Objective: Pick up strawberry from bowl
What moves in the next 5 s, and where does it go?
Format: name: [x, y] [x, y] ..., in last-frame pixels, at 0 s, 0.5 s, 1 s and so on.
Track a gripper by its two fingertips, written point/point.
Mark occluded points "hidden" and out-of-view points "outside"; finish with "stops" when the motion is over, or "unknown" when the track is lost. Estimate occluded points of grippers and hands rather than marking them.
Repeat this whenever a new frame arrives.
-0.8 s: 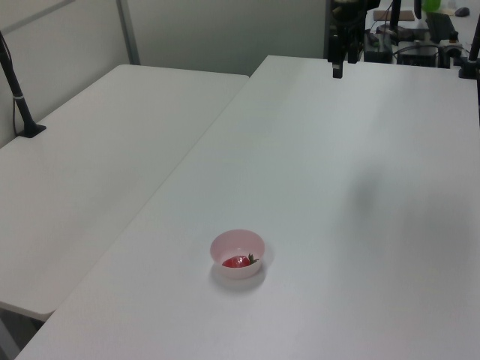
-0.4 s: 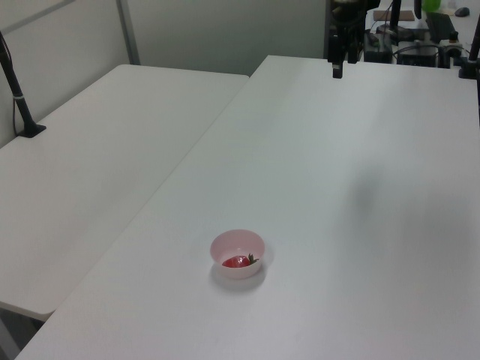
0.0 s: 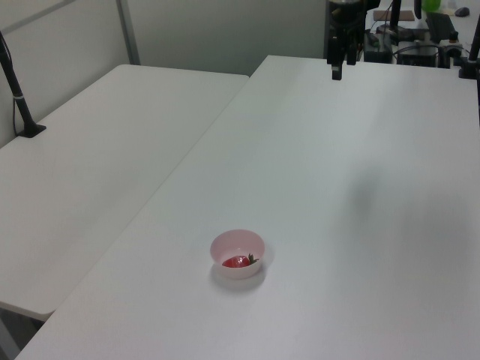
gripper: [350, 66]/[337, 80] [314, 106]/[302, 121] [270, 176]/[252, 193] [252, 228]/[232, 247] [248, 238]/[232, 255] [247, 247]/[235, 261] [249, 256]/[238, 272] [248, 259]/[240, 272] [246, 262]/[242, 270] [239, 247]/[235, 255] [243, 234]/[235, 246]

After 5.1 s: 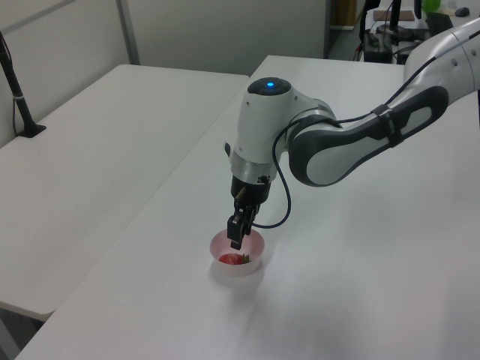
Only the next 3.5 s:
red strawberry: [234, 260] [234, 260] [234, 259] [229, 241] [260, 205] [306, 175] [315, 170] [317, 170]
gripper: [244, 234]/[235, 247] [246, 239]/[228, 262] [242, 255]/[233, 268] [239, 254]/[232, 265] [262, 189]/[257, 198] [313, 172]/[309, 181] [321, 163]/[314, 175] [348, 81]/[335, 94]

